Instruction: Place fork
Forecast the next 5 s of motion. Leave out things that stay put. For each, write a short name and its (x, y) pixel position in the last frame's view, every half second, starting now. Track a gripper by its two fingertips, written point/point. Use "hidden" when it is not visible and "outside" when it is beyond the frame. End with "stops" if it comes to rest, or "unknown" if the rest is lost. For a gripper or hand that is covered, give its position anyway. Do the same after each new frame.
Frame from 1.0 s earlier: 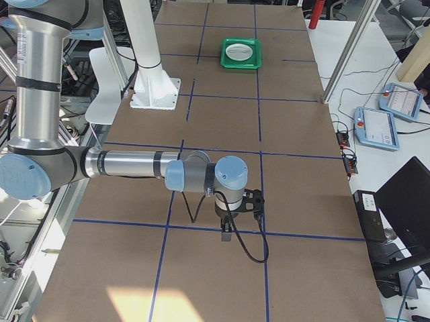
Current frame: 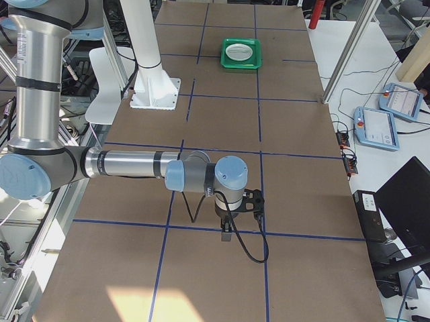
small pale plastic fork: (239, 51) (239, 51) (239, 51) (239, 51) (239, 51) (239, 51) (239, 51) (239, 51) (239, 50) (239, 48) (241, 41)
right gripper: outside outside (247, 23)/(247, 21) (244, 34)/(244, 32) (241, 45)/(241, 43) (239, 51)/(239, 49) (237, 52)/(237, 51) (237, 52)/(237, 51) (237, 52)/(237, 50) (238, 49)/(238, 48) (239, 43)/(239, 41)

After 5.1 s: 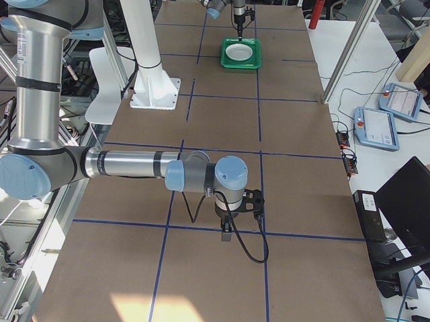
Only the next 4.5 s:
small pale plastic fork: (241, 40) (241, 40) (240, 41) (240, 39) (240, 34) (240, 17) hidden hidden hidden hidden
right gripper: (240, 41)/(240, 40) (239, 41)/(239, 40) (239, 42)/(239, 41) (239, 40)/(239, 39) (239, 35)/(239, 34) (240, 18)/(240, 17) outside outside outside outside

